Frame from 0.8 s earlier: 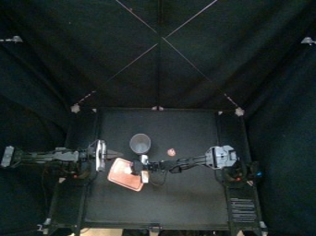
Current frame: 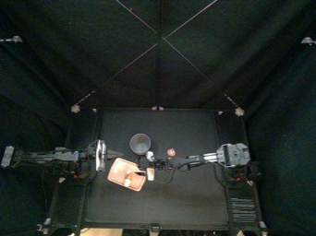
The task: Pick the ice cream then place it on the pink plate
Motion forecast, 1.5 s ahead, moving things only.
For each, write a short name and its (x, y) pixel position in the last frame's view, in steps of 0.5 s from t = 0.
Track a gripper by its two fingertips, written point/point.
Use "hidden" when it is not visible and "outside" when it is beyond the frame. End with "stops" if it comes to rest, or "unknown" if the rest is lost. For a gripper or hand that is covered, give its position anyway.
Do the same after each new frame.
right gripper: (134, 173)/(134, 161) (161, 168)/(161, 156) (187, 165)/(187, 154) (187, 165)/(187, 153)

